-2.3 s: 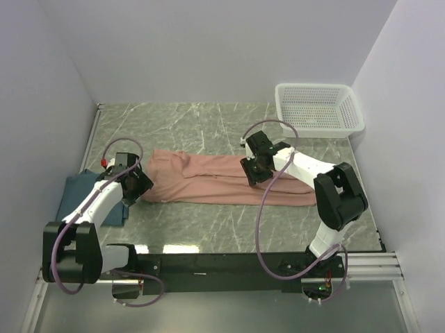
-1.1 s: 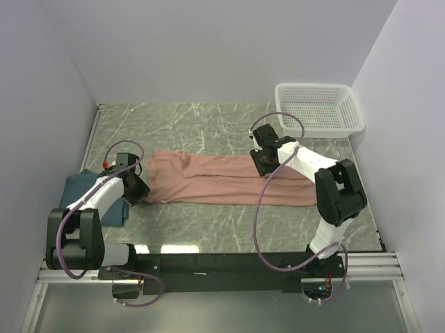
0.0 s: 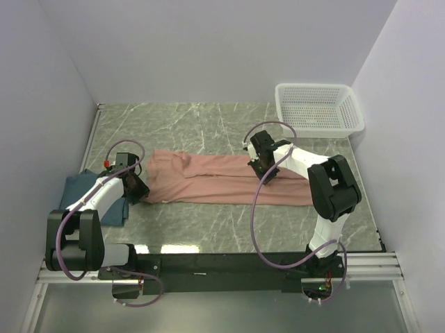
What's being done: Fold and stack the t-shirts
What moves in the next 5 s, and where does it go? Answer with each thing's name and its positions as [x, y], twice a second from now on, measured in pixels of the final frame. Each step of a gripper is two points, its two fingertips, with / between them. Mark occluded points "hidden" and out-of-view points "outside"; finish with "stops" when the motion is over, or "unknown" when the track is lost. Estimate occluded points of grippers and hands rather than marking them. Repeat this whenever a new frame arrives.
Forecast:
robot's right gripper: [265, 182]/[265, 182] [267, 177]/[267, 177] [266, 171]/[271, 168] [305, 164]/[314, 166] [306, 178]/[314, 183] [307, 177]/[313, 182] [311, 181]/[311, 181] [311, 174]/[314, 177] [310, 181]/[321, 191] [307, 199]/[313, 208] [309, 194]/[315, 202]

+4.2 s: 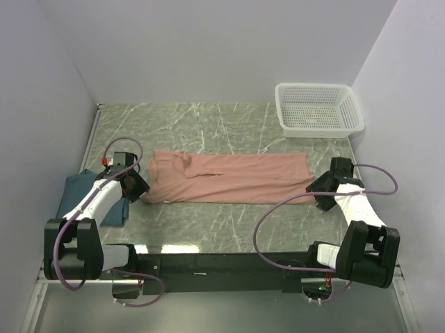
pink t-shirt: [229, 178] [229, 178] [229, 178] [230, 179] [230, 181] [229, 189] stops
robot's left gripper: [139, 197]/[147, 191] [142, 195]/[149, 189] [140, 203]/[151, 191] [145, 205]/[152, 197] [147, 202]/[147, 202] [142, 210]/[143, 208] [127, 205]/[139, 186] [152, 185]/[165, 172] [152, 172]/[165, 160] [143, 183]/[156, 172] [141, 182]/[154, 171]
robot's right gripper: [308, 194]/[317, 205] [308, 196]/[314, 205] [309, 193]/[314, 200] [310, 196]/[311, 198] [315, 201]/[315, 201] [315, 211]/[315, 211] [318, 195]/[324, 203] [244, 163]/[250, 163] [183, 179]/[189, 176] [181, 187]/[186, 183] [187, 185]/[189, 184]

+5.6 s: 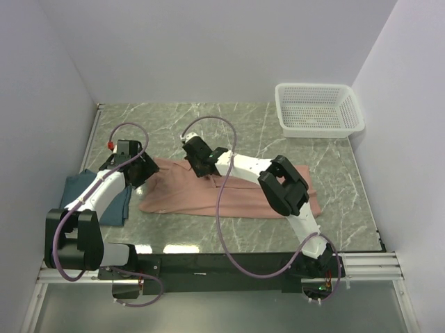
robot's left gripper: [145, 181]/[158, 170] [167, 175]/[177, 166] [184, 166]/[187, 163] [185, 170]/[190, 165] [188, 167]/[189, 165] [186, 165]/[186, 165] [172, 162]/[172, 162] [170, 161]/[170, 161] [169, 163]/[169, 163] [166, 178]/[166, 178] [159, 185]/[163, 182]
robot's right gripper: [200, 170]/[200, 170] [202, 163]/[202, 163] [201, 168]/[201, 168] [201, 167]/[201, 167] [201, 167]/[201, 167] [202, 167]/[202, 167] [205, 167]/[205, 167] [204, 168]/[204, 168] [200, 173]/[200, 173] [199, 187]/[200, 187] [201, 200]/[204, 196]

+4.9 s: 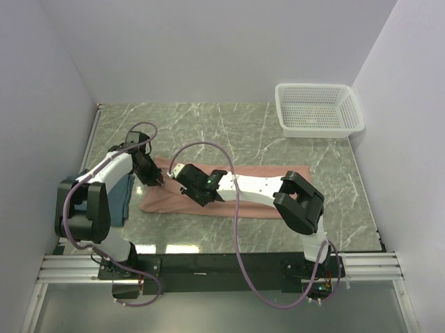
pink t-shirt: [229, 190] [229, 190] [229, 190] [229, 190] [229, 190] [225, 193] [210, 194] [199, 190] [198, 189] [199, 188] [198, 182]
robot's left gripper: [160, 184]/[163, 182] [153, 182]/[162, 176] [162, 190]/[166, 187] [152, 187]/[164, 177] [159, 186]/[175, 176] [165, 181]/[181, 173] [172, 143]/[190, 139] [170, 128]/[188, 122] [163, 107]/[181, 99] [177, 147]/[192, 142] [188, 141]/[203, 136]
robot's right gripper: [201, 199]/[203, 195] [196, 189]/[200, 185] [199, 186]/[202, 185] [220, 181]/[224, 180] [254, 195]/[261, 194] [247, 210]/[254, 207] [192, 227]/[198, 223] [196, 215]/[203, 212] [220, 223]/[226, 220] [228, 224]/[235, 221] [235, 220]/[241, 218]

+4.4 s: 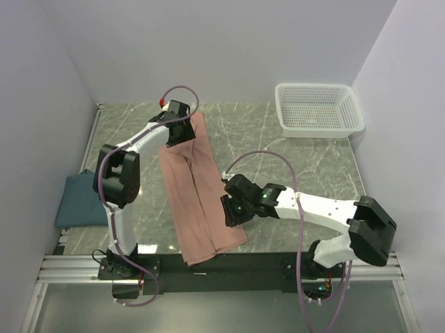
pink t-shirt: [199, 189] [198, 183] [198, 177] [197, 171] [197, 171] [197, 171] [198, 177] [200, 189] [197, 174] [195, 164] [194, 161]
robot's left gripper: [176, 144]/[191, 139] [187, 143]/[201, 138] [186, 140]/[204, 133] [172, 179]/[192, 169] [164, 227]/[183, 219] [168, 236]/[186, 229] [171, 240]/[182, 236] [183, 259]/[183, 259] [175, 210]/[175, 210] [166, 183]/[166, 183] [169, 177]/[169, 177]
robot's right gripper: [227, 224]/[233, 221] [234, 222]/[241, 220] [233, 219]/[241, 217] [231, 220]/[238, 219] [231, 224]/[238, 223] [234, 225]/[240, 225] [235, 227]/[238, 226] [245, 241]/[245, 241] [234, 187]/[234, 187] [222, 168]/[222, 168] [222, 164]/[222, 164]

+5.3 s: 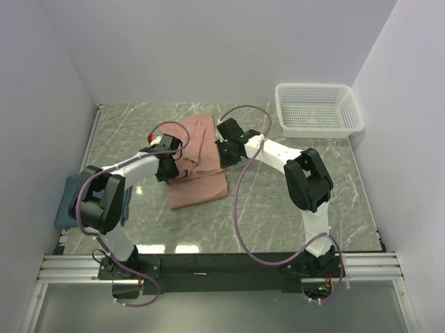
pink t-shirt: [194, 161] [194, 161] [194, 161] [194, 162] [194, 163] [195, 165] [197, 166] [197, 167] stops
robot's left gripper: [166, 178]/[172, 176] [168, 167]/[178, 162] [187, 201]/[188, 200] [189, 201]/[190, 200] [181, 201]/[187, 198] [170, 203]/[174, 201] [163, 211]/[169, 207] [175, 202]/[182, 196] [179, 206]/[184, 202] [176, 212]/[181, 207] [175, 175]/[179, 171]
robot's right gripper: [222, 166]/[224, 166] [213, 162]/[216, 162] [198, 183]/[199, 183] [193, 159]/[195, 158] [208, 155]/[210, 155] [214, 197]/[216, 197] [225, 200]/[226, 200] [228, 189]/[232, 190] [227, 194]/[231, 195] [234, 193]/[237, 195] [221, 156]/[223, 158]

